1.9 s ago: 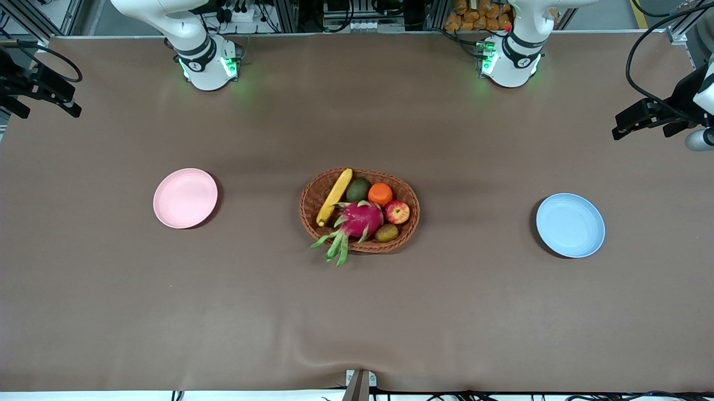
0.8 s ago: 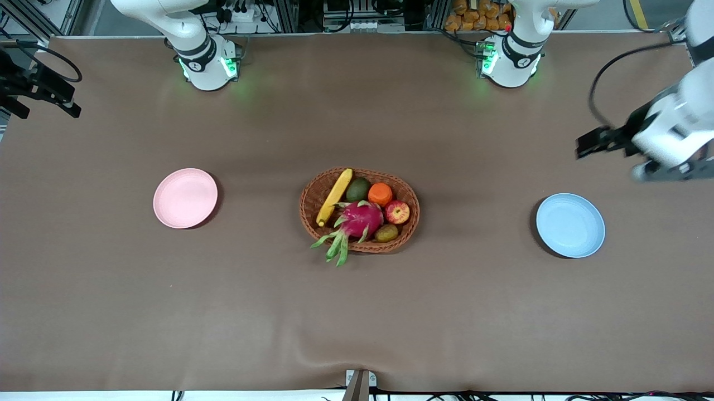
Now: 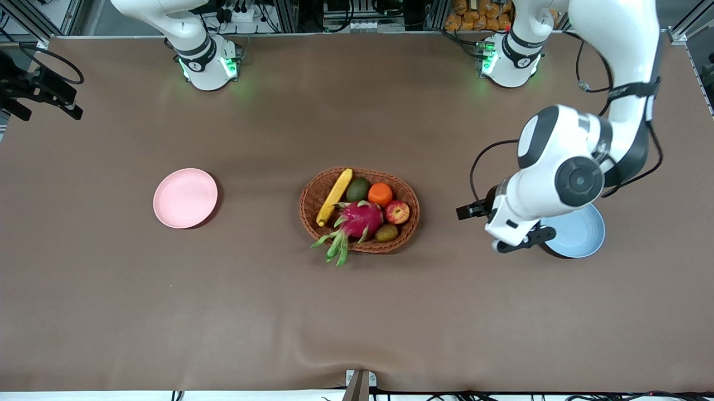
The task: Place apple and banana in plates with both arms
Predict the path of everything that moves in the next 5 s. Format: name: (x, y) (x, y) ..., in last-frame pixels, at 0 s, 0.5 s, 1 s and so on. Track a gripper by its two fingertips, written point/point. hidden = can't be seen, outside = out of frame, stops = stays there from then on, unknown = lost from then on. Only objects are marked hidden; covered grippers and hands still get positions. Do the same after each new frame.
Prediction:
robot's left gripper: (463, 213)/(496, 204) (416, 219)/(447, 210) (398, 215)/(430, 211) (384, 207)/(415, 211) (384, 206)/(414, 213) (383, 204)/(412, 211) (382, 204)/(411, 211) (381, 204)/(409, 211) (384, 206)/(407, 212) (385, 205)/(407, 211) (408, 197)/(433, 201)
robot's right gripper: (32, 117)/(80, 116) (35, 123)/(82, 122) (34, 126)/(81, 125) (32, 134)/(80, 133) (33, 136)/(81, 135) (68, 147)/(114, 147) (145, 171)/(188, 176) (224, 196)/(260, 205) (265, 209)/(294, 220) (276, 213)/(300, 223) (285, 215)/(306, 224)

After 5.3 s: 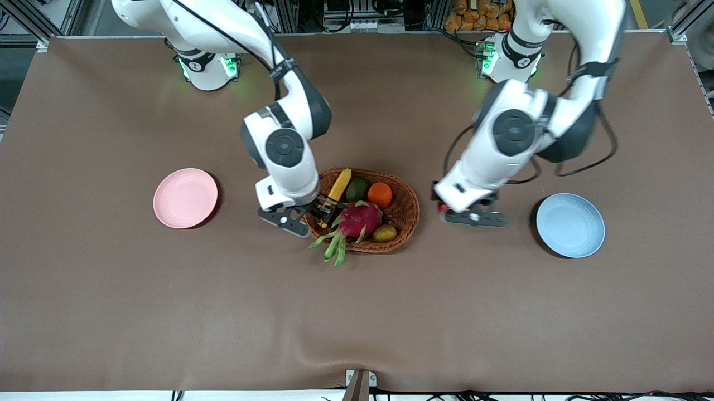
red apple: (448, 206) (522, 226) (568, 226) (586, 224) (581, 223) (577, 220) (573, 217) stops
yellow banana: (335, 196) (335, 196) (335, 196) (335, 196) (335, 196) (335, 196) (335, 196) hidden hidden (250, 176) (189, 173)
robot's left gripper: (442, 203)/(468, 205) (511, 220)/(536, 218) (553, 225)/(577, 222) (583, 222)/(606, 219) (569, 223)/(589, 221) (565, 222)/(589, 219) (566, 227)/(595, 224) (575, 240)/(607, 239) (596, 237)/(631, 235) (603, 213)/(644, 212) (640, 159)/(687, 154)
robot's right gripper: (299, 211)/(319, 220) (310, 211)/(329, 219) (312, 213)/(331, 219) (314, 217)/(332, 223) (315, 220)/(327, 223) (317, 224)/(328, 227) (318, 225)/(326, 228) (318, 226)/(323, 228) (303, 224)/(309, 225) (215, 213)/(221, 215) (148, 211)/(154, 213)

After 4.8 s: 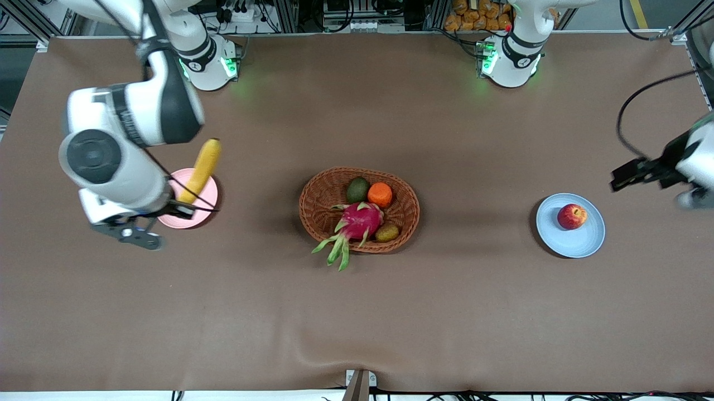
yellow banana: (200, 173) (178, 174) (191, 175) (195, 175) (194, 180) stops
robot's left gripper: (615, 188)/(659, 184) (648, 125)/(696, 120) (649, 130)/(698, 126) (643, 141)/(690, 139) (640, 140)/(687, 138) (637, 140)/(684, 138) (634, 140)/(681, 138) stops
robot's right gripper: (172, 211)/(178, 213) (151, 212)/(157, 214) (165, 208)/(170, 209) (172, 206)/(176, 208) (149, 207)/(171, 215) (118, 187)/(152, 198) (95, 178)/(136, 187) (84, 173)/(129, 178) (50, 163)/(99, 165) (15, 137)/(63, 134) (33, 131)/(79, 127)

